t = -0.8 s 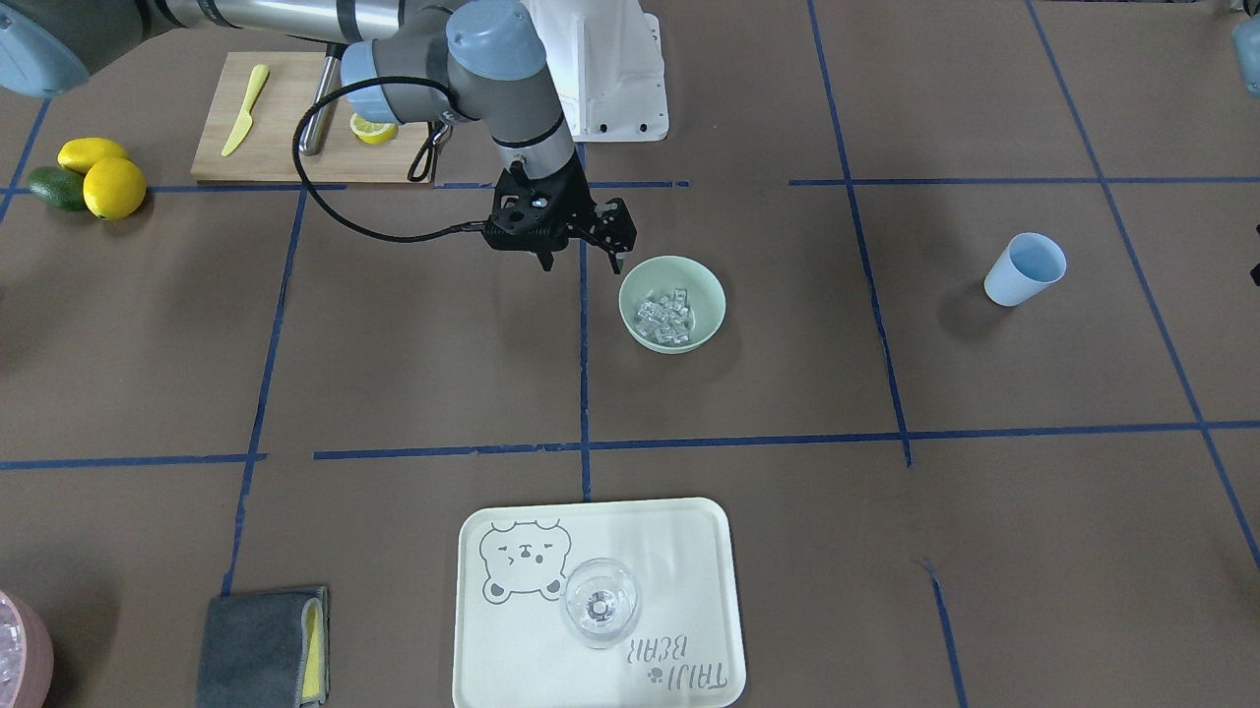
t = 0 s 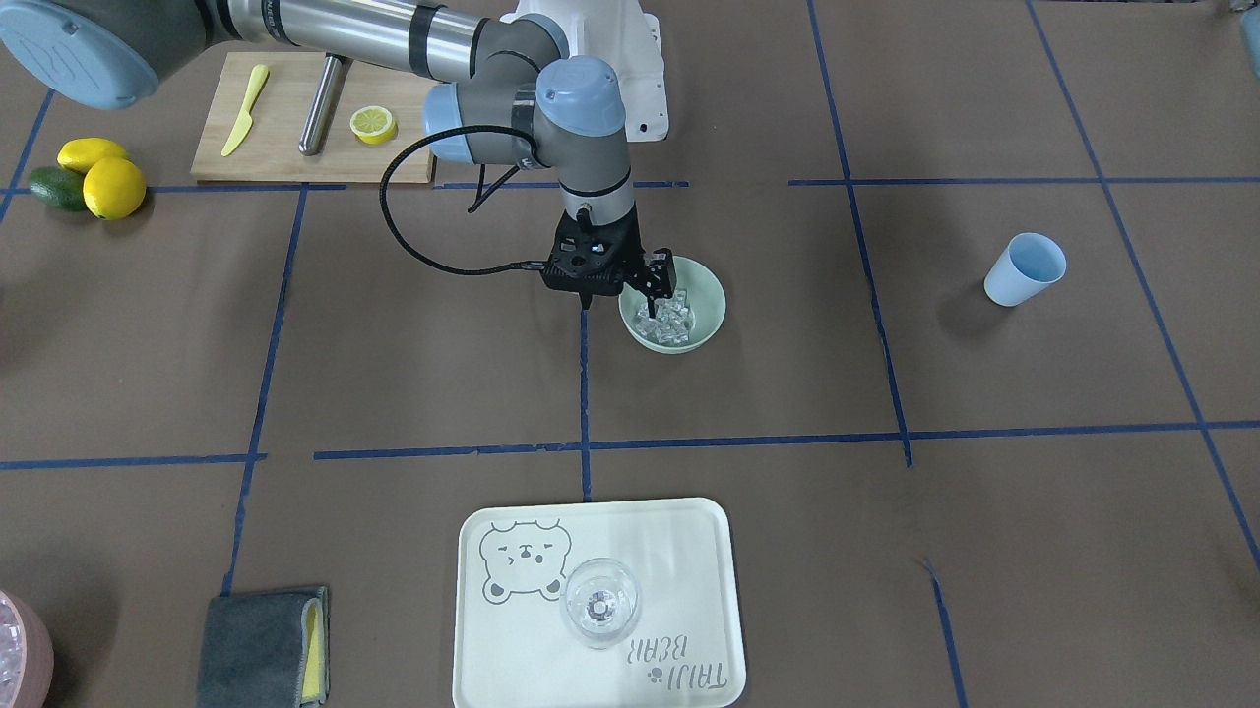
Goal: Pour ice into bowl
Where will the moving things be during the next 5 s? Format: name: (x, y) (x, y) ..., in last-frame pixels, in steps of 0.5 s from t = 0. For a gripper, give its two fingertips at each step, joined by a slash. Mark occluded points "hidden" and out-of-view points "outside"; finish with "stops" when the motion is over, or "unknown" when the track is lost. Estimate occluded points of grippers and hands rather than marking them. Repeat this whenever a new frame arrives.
green bowl with ice: (671, 305) (671, 305) (616, 309) (525, 315) (394, 317) (241, 317) (154, 318) stops
robot's right gripper: (650, 314)/(590, 307) (641, 314)/(606, 310) (627, 308)/(624, 308) (521, 313)/(517, 313) (306, 325)/(303, 325) (132, 306)/(128, 305) (118, 331)/(115, 331) (122, 332)/(118, 332) (138, 329)/(102, 329) (43, 315)/outside outside

